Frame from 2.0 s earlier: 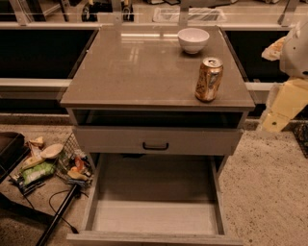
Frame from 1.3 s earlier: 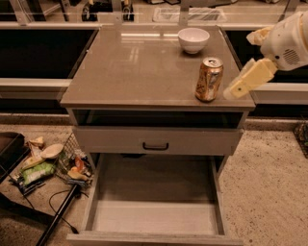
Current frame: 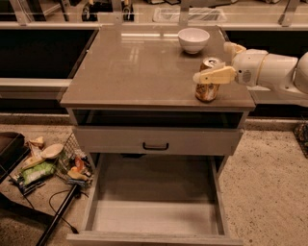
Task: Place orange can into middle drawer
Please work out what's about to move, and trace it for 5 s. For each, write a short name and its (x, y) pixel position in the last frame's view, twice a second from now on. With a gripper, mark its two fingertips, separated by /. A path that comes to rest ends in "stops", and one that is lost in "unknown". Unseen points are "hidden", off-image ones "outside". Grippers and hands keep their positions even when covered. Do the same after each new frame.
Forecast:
orange can: (209, 80) (205, 77) (201, 74) (197, 68) (192, 62) (193, 62) (201, 87) (213, 120) (216, 142) (207, 148) (183, 175)
robot gripper: (194, 78)/(225, 45) (186, 74)/(207, 51) (186, 70)/(198, 56) (180, 64)/(194, 49) (175, 59)/(190, 41) (174, 59)/(189, 37) (180, 86)/(197, 61) (194, 119)/(209, 99) (200, 141)/(214, 123) (192, 147)/(204, 129) (168, 177)/(178, 158)

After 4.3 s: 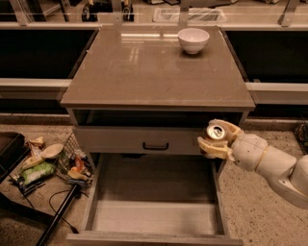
orange can: (214, 141) (192, 164) (166, 195) (155, 202) (149, 198) (147, 191) (142, 194) (141, 196) (139, 198) (140, 199) (142, 200)
robot gripper: (198, 140)/(211, 122) (177, 165)/(187, 147) (150, 200)/(158, 181) (141, 210)/(148, 189) (138, 207)/(142, 185) (135, 197)/(140, 178) (131, 199)/(136, 180) (130, 201)/(134, 182) (128, 203)/(132, 184) (128, 210)/(135, 179) (128, 217)/(138, 174)

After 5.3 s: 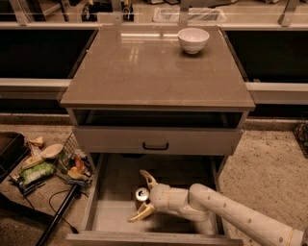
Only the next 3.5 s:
robot gripper: (128, 221)/(141, 171) (138, 225)/(141, 172) (154, 233)/(143, 178) (159, 224)/(146, 165) (161, 200)/(154, 133) (163, 183)/(166, 115) (176, 172)/(178, 103) (189, 168)/(186, 97)

